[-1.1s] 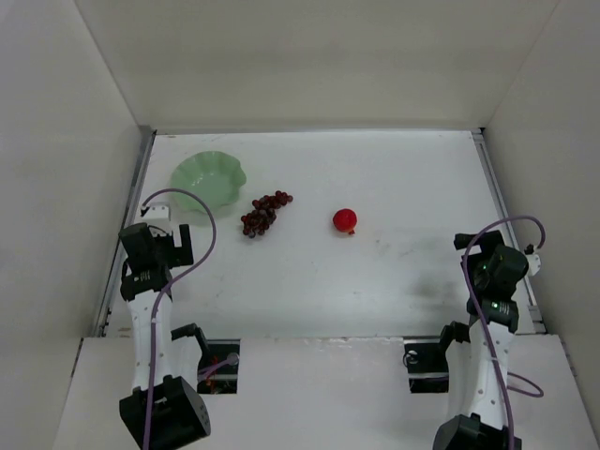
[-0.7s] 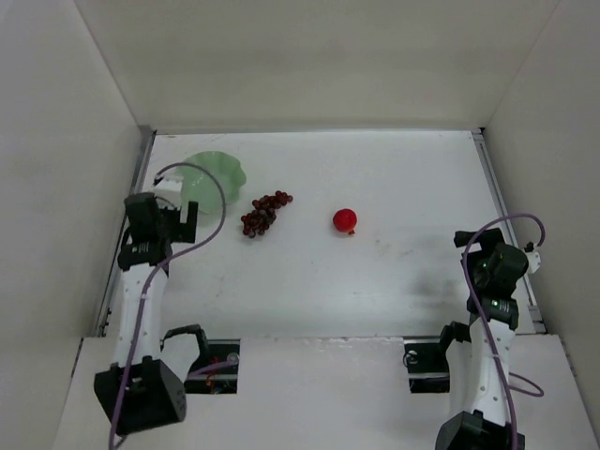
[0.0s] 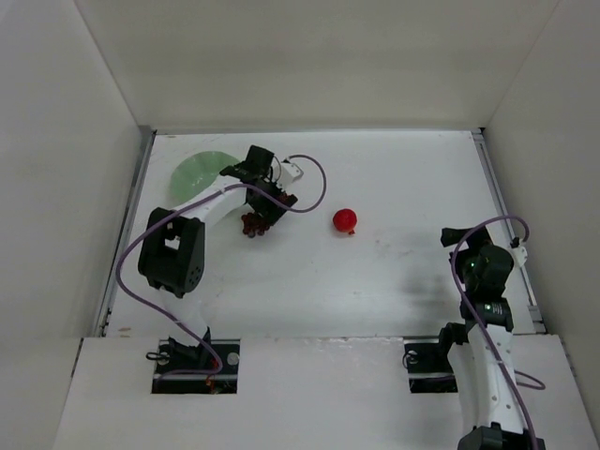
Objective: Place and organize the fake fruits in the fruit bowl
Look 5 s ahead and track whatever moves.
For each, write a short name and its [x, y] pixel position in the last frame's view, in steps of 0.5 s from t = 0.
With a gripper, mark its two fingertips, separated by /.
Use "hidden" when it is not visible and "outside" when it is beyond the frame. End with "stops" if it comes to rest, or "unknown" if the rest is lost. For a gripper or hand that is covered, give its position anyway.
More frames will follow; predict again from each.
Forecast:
dark red grape bunch: [264, 213] [259, 196] [239, 168] [211, 186] [206, 187] stops
red pomegranate: [345, 220] [345, 220] [345, 220] [345, 220] [345, 220] [345, 220] [343, 220] [339, 217] [335, 214] hidden [220, 169]
robot's left gripper: [257, 198]/[277, 220] [266, 209]/[269, 211] [218, 143]/[223, 146] [204, 166]/[216, 175] [224, 117]/[252, 141] [352, 190]/[364, 215] [349, 203]/[362, 227] [341, 212]/[349, 228] [297, 168]/[309, 184] [197, 154]/[215, 164] [191, 151]/[221, 166]
robot's right gripper: [445, 229]/[457, 254] [446, 230]/[458, 255] [445, 228]/[457, 253] [444, 225]/[457, 250] [440, 225]/[453, 249] [446, 223]/[458, 247] [447, 223]/[460, 248] [448, 223]/[461, 247] [445, 223]/[459, 248] [434, 223]/[449, 247] [437, 221]/[452, 245]

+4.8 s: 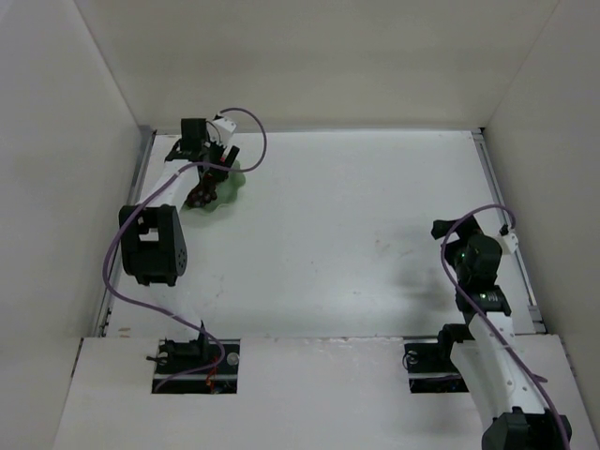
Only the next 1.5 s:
red pomegranate: [218, 164] [223, 175] stops
robot's left gripper: [197, 154]/[223, 169] [152, 173]/[189, 179] [111, 254]/[144, 237] [116, 252]/[148, 236]

